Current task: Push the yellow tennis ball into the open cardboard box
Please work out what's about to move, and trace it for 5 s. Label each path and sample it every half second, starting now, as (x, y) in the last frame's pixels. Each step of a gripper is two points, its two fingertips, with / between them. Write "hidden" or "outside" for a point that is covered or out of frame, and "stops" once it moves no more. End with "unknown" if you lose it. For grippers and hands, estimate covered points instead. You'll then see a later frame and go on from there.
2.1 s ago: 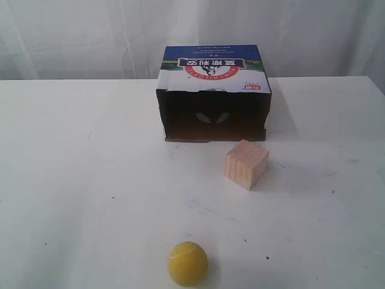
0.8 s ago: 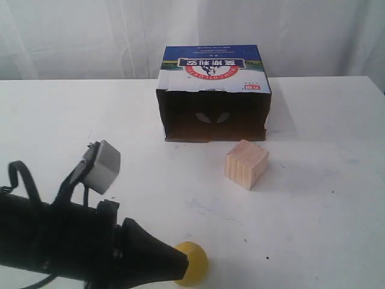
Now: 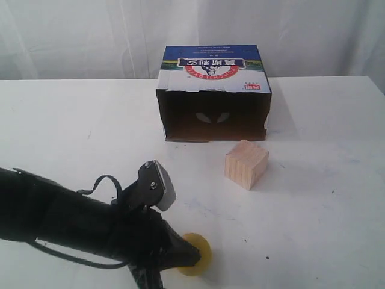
yellow tennis ball: (192, 255) (198, 240) (196, 221) (180, 197) (162, 175) (144, 162) (136, 159) (140, 163) (144, 168) (147, 167) (152, 161)
robot's left gripper: (197, 257)/(199, 259) (214, 206)/(215, 208) (221, 223)/(222, 225) (189, 172)/(191, 174) (184, 160)/(186, 162) (175, 148)/(176, 149) (138, 138)/(140, 139) (165, 135)/(165, 136) (150, 158)/(151, 159) (163, 163)/(164, 163) (158, 130)/(159, 130)

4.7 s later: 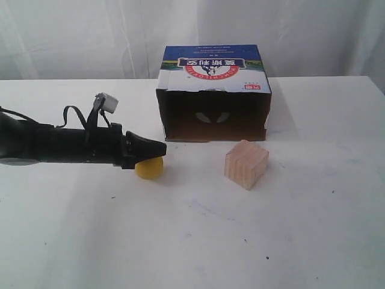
yellow tennis ball: (149, 165) (154, 159) (167, 153) (179, 148) (183, 141) hidden hidden hidden hidden hidden hidden
robot's left gripper: (167, 149)/(168, 150) (153, 140)/(153, 140) (192, 131)/(193, 131) (191, 143)/(191, 144) (176, 166)/(177, 167) (193, 122)/(194, 123) (197, 131)/(198, 131) (142, 136)/(143, 137) (21, 58)/(24, 59) outside outside

